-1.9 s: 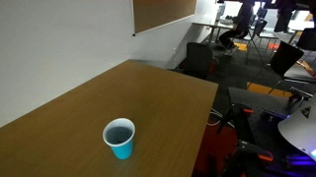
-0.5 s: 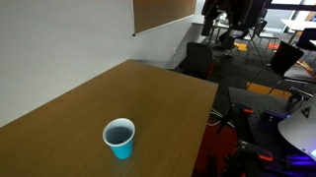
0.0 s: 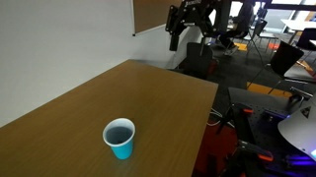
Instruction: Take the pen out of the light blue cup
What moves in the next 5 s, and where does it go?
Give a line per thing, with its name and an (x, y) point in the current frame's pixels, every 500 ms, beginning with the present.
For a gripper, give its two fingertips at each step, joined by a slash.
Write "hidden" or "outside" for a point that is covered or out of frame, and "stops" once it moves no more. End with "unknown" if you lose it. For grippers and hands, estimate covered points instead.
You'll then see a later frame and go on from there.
gripper: (172, 51)/(199, 57) (162, 60)/(192, 62) (154, 63)/(185, 65) (147, 73)/(179, 73) (148, 87)/(180, 82) (145, 90)/(177, 85) (138, 105)/(167, 101) (120, 113)/(150, 114) (113, 116)/(141, 118) (120, 122)/(133, 123) (120, 124)/(133, 125)

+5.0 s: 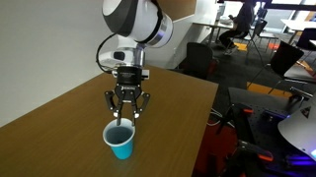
black pen: (121, 147) (121, 147) (121, 147) (121, 147) (122, 147) (122, 147) (122, 147) (122, 146) (120, 140) (114, 130) (112, 117)
gripper: (120, 124)/(133, 125) (116, 128)/(126, 128) (113, 132)/(126, 132) (115, 134)/(127, 134) (116, 139)/(128, 138) (116, 141)/(128, 141) (120, 142)/(123, 142) (117, 141)/(121, 141) (117, 136)/(121, 136) (110, 126)/(114, 126) (107, 111)/(112, 112)

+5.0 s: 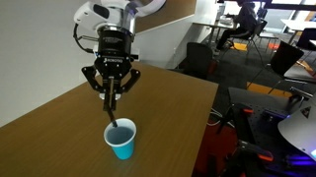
black pen: (112, 117) (121, 91) (130, 71) (135, 69) (143, 77) (148, 84) (148, 88) (146, 93) (141, 97) (136, 101) (136, 102)
gripper: (107, 111)/(112, 112) (117, 83)/(122, 84) (128, 62)/(131, 63) (133, 63)/(135, 65) (140, 75)/(142, 76) (145, 81)/(146, 82) (144, 86)/(145, 87) (142, 91)/(143, 93) (137, 90)/(142, 94) (133, 83)/(142, 92) (133, 75)/(144, 85)

